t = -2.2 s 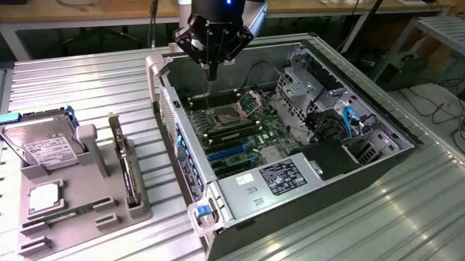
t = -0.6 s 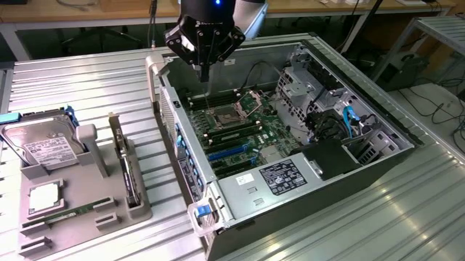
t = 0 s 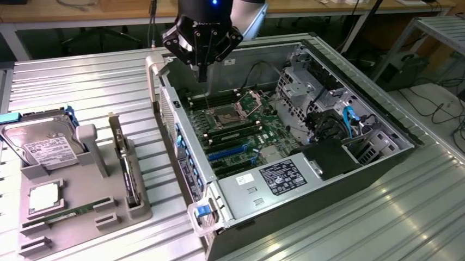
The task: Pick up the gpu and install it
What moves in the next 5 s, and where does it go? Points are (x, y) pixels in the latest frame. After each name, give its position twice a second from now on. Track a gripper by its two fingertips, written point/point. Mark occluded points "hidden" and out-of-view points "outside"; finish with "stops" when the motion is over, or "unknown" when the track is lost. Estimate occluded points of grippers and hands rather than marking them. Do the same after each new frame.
gripper: (202, 79)/(201, 79) (200, 79)/(199, 79) (197, 80)/(197, 80) (195, 80)/(195, 80) (193, 80)/(193, 80) (191, 81)/(190, 81) (188, 81)/(188, 81) (186, 81)/(186, 81) (184, 82)/(184, 82) (182, 82)/(181, 82) (180, 82)/(179, 82)

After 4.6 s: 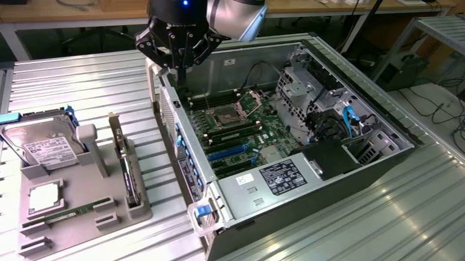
gripper: (181, 82)/(181, 82) (179, 82)/(179, 83) (177, 83)/(177, 83) (174, 83)/(174, 83) (172, 84)/(171, 84) (169, 84)/(169, 84) (166, 85)/(166, 85) (164, 85)/(163, 85) (161, 86)/(160, 86) (158, 86)/(157, 86) (155, 87)/(155, 87)

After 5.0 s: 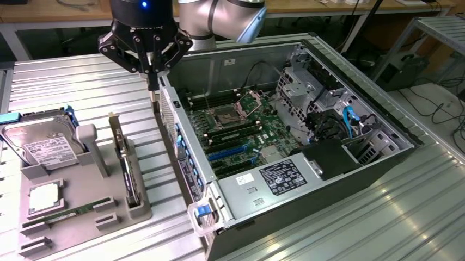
gripper: (155, 87)/(155, 87) (152, 87)/(151, 87) (148, 88)/(148, 88) (145, 89)/(144, 89) (139, 90)/(139, 90) (134, 92)/(133, 92) (129, 95)/(128, 95) (122, 99)/(121, 99) (117, 103)/(117, 103) (114, 107)/(114, 107) (111, 110)/(111, 110)

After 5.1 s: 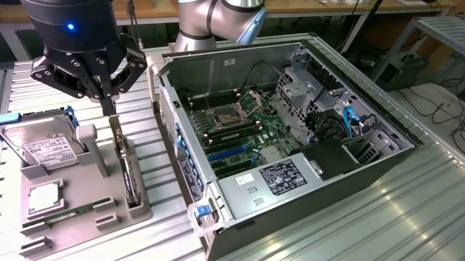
gripper: (111, 111)/(110, 111) (109, 114)/(108, 114) (107, 116)/(107, 116) (107, 116)/(107, 116) (107, 116)/(107, 116) (110, 116)/(104, 117) (117, 114)/(96, 118) (125, 112)/(87, 118) (125, 112)/(87, 118) stops

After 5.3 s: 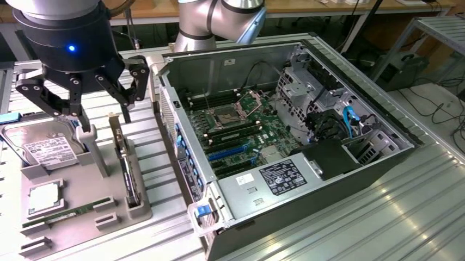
gripper: (126, 119)/(90, 127) (126, 120)/(90, 129) (126, 122)/(91, 131) (127, 125)/(92, 133) (127, 126)/(92, 135) (128, 128)/(93, 137) (128, 130)/(94, 139) (129, 131)/(95, 140) (129, 132)/(95, 142) (130, 135)/(96, 144) (130, 137)/(97, 147)

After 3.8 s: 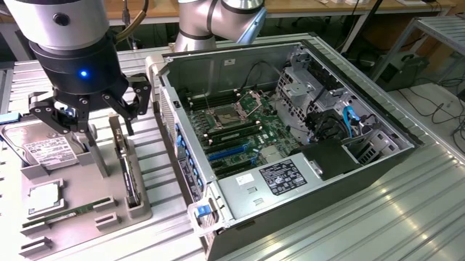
gripper: (129, 132)/(95, 141) (129, 134)/(96, 143) (130, 137)/(97, 146) (130, 138)/(97, 147) (131, 139)/(98, 149) (131, 140)/(98, 150) (131, 142)/(99, 151) (132, 143)/(100, 152) (132, 144)/(100, 153) stops

